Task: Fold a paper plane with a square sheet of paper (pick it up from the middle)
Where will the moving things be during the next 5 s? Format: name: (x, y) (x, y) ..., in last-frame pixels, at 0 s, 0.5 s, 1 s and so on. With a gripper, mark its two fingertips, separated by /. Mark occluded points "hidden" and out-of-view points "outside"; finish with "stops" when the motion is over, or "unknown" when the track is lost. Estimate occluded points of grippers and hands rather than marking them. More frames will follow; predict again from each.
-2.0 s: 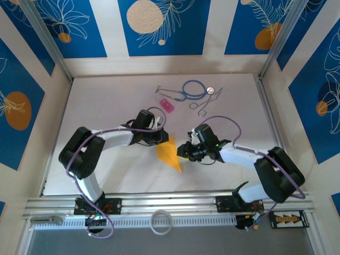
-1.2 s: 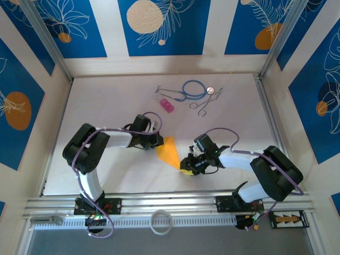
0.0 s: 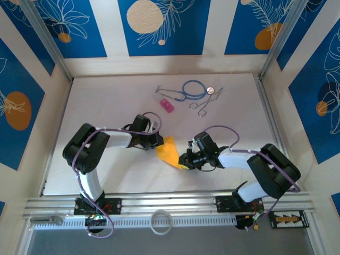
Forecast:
orange folded paper: (168, 152) (185, 134) (190, 132) (180, 145) (175, 148) (171, 149) (173, 150) (175, 151) (178, 151) stops
robot's left gripper: (163, 144)/(163, 144) (156, 127)/(161, 125) (132, 129)/(139, 126) (118, 133)/(126, 130) (134, 136)/(137, 134) (152, 143)/(154, 142) (167, 144)/(168, 143) (166, 146)/(166, 146) (168, 145)/(168, 145) stops
robot's right gripper: (178, 163)/(180, 164) (187, 152)/(187, 152) (203, 145)/(203, 145) (176, 164)/(179, 161) (175, 158)/(176, 158) (175, 159)/(175, 159) (173, 159)/(173, 159) (181, 150)/(185, 154) (186, 149)/(190, 152) (186, 145)/(190, 147) (187, 143)/(191, 145)

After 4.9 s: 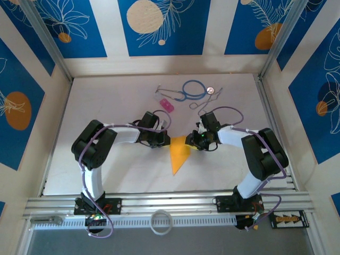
robot's left gripper: (171, 145)/(171, 145) (171, 145)/(171, 145) (171, 145)/(171, 144) (171, 145)/(171, 145) (171, 145)/(171, 145) (171, 144)/(171, 144) (171, 144)/(171, 144) (171, 144)/(171, 144) (172, 145)/(172, 145) (171, 158)/(171, 158) (171, 158)/(171, 158)
robot's right gripper: (187, 144)/(191, 146) (185, 146)/(189, 148) (188, 148)/(192, 150) (187, 145)/(191, 147) (185, 147)/(189, 149) (186, 151)/(190, 153) (186, 150)/(190, 152) (185, 146)/(189, 149) (187, 147)/(190, 149) (187, 147)/(191, 150) (185, 153)/(189, 155)

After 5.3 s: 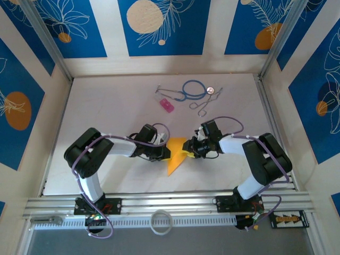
orange folded paper: (176, 153) (176, 153) (176, 153) (178, 152) (179, 151) (179, 151) (180, 151) (181, 150) stops
robot's left gripper: (171, 158)/(171, 158) (171, 158)/(171, 158) (168, 155)/(171, 155) (171, 160)/(177, 164) (168, 159)/(173, 164) (169, 160)/(171, 161) (170, 161)/(170, 161) (171, 163)/(171, 163) (181, 162)/(181, 162) stops
robot's right gripper: (183, 150)/(186, 153) (180, 145)/(183, 147) (183, 145)/(183, 145) (186, 143)/(186, 143) (186, 144)/(186, 144) (186, 144)/(186, 144) (187, 143)/(189, 145) (197, 145)/(200, 148) (191, 150)/(191, 150) (184, 151)/(184, 151) (183, 149)/(183, 149)

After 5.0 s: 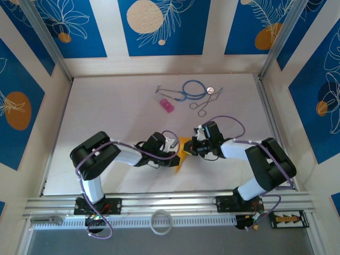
robot's left gripper: (180, 163)/(180, 163) (180, 163)/(180, 163) (180, 163)/(180, 163) (179, 163)/(180, 163) (177, 166)/(177, 166) (177, 168)/(178, 168) (176, 169)/(176, 169) (173, 165)/(175, 165) (182, 160)/(183, 160) (180, 162)/(180, 162) (180, 163)/(180, 163)

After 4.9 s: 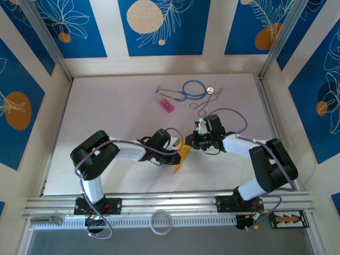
robot's left gripper: (180, 163)/(180, 163) (180, 163)/(180, 163) (180, 163)/(180, 163) (179, 163)/(179, 163) (179, 163)/(179, 163) (179, 163)/(179, 163) (179, 163)/(179, 163) (176, 165)/(177, 165) (181, 164)/(182, 164) (177, 169)/(178, 169) (173, 175)/(173, 175)
robot's right gripper: (184, 143)/(184, 143) (183, 151)/(183, 151) (187, 147)/(187, 147) (194, 140)/(194, 140) (197, 134)/(197, 134) (184, 146)/(184, 146) (182, 150)/(182, 150) (183, 152)/(183, 152) stops

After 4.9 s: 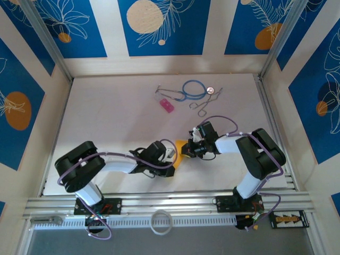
robot's left gripper: (174, 174)/(174, 174) (165, 181)/(166, 181) (179, 158)/(179, 158) (178, 162)/(178, 162) (178, 162)/(178, 162) (174, 162)/(176, 162) (167, 154)/(171, 154) (167, 159)/(171, 159) (170, 160)/(173, 160) (174, 160)/(176, 160) (174, 156)/(174, 156)
robot's right gripper: (182, 153)/(182, 153) (181, 153)/(182, 153) (181, 153)/(182, 153) (183, 152)/(183, 152) (195, 137)/(195, 138) (191, 140)/(191, 140) (188, 155)/(189, 156) (187, 155)/(187, 155) (185, 157)/(185, 157) (184, 159)/(184, 159) (183, 155)/(185, 156)

